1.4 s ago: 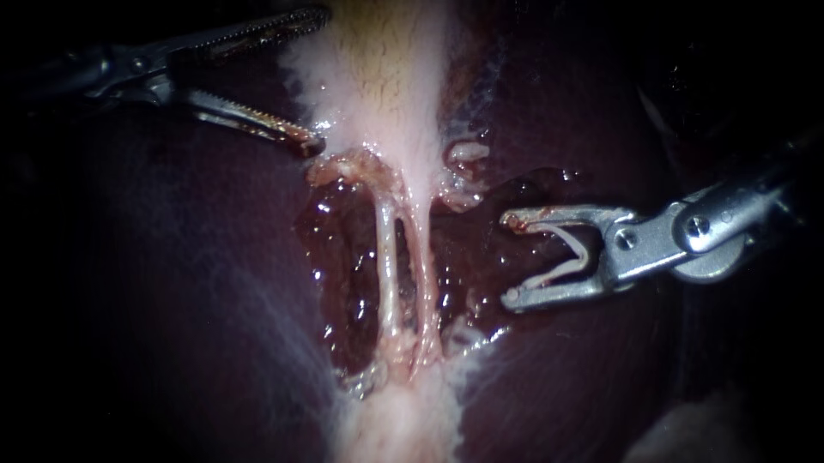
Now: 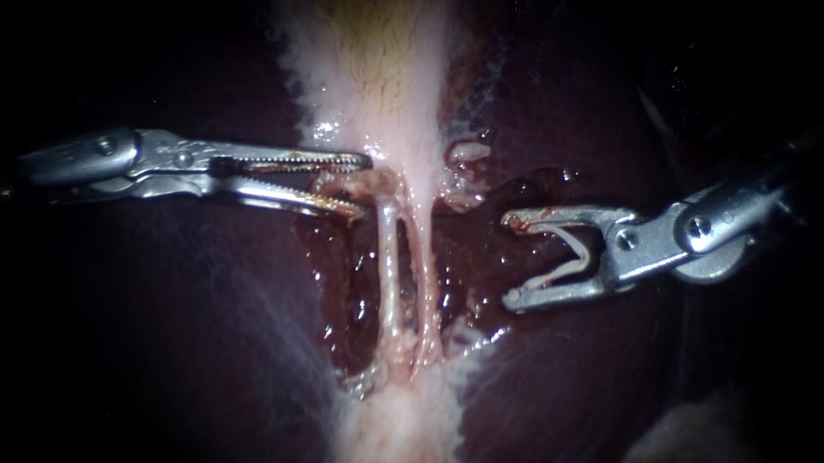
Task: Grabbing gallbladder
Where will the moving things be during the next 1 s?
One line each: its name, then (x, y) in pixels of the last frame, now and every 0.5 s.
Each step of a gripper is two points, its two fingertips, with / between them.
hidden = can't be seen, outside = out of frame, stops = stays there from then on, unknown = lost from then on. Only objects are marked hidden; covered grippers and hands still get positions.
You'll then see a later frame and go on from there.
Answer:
left gripper: (371, 162)/(366, 212) (373, 167)/(365, 202) (356, 159)/(352, 175)

